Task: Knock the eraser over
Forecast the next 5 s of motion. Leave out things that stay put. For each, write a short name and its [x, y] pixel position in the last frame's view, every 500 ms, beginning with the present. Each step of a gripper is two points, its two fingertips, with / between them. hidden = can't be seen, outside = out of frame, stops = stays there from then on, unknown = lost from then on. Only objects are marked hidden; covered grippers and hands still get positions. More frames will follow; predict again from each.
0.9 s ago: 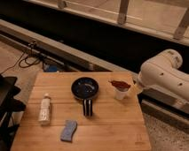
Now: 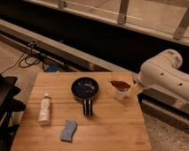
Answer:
robot's right gripper: [131, 94]/[144, 77] [131, 94]/[144, 77] [131, 94]/[144, 77] [130, 92]/[140, 79] [130, 91]/[137, 80] [126, 89]/[128, 85] [120, 91]/[122, 87] [114, 93]/[116, 89] [113, 94]/[115, 90] [103, 105]/[105, 102] [92, 118]/[94, 114]

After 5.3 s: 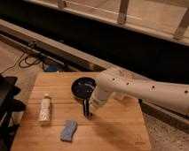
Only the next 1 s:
black and white striped eraser: [88, 108] [92, 109] [96, 111]
robot's right gripper: [90, 111]/[92, 108] [88, 106]/[90, 103] [87, 105]/[89, 102]

